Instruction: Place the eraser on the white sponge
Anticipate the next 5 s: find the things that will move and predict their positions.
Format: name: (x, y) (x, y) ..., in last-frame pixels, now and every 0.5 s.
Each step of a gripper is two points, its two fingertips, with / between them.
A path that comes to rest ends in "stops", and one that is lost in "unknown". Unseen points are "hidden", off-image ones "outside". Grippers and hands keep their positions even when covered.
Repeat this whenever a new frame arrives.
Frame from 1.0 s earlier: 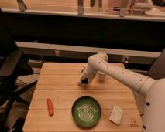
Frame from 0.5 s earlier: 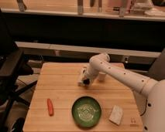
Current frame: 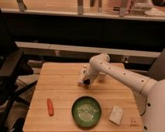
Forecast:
black eraser: (86, 78) (87, 78) (89, 77) (91, 77) (92, 77) (95, 78) (97, 79) (102, 81) (107, 84) (111, 88) (113, 92)
translucent plastic cup: (102, 73) (102, 73) (102, 73) (102, 73) (103, 73) hidden hidden (107, 73) stops
robot's right gripper: (87, 83)/(85, 83) (87, 83)/(86, 83) (89, 83)/(88, 82) (91, 83)/(90, 82) (93, 83)/(92, 82) (95, 84)/(93, 83) (98, 85)/(96, 84) (101, 87)/(100, 86) (106, 90)/(104, 89) (109, 93)/(108, 92) (113, 99)/(112, 97)

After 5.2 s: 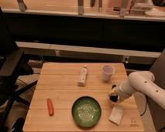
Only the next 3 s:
black eraser: (114, 93) (116, 97) (117, 98) stops
robot's right gripper: (113, 99)/(112, 98) (116, 103)/(114, 102) (117, 105)/(115, 104) (118, 106)/(115, 104) (119, 108)/(114, 103) (123, 110)/(111, 101) (125, 110)/(110, 99)

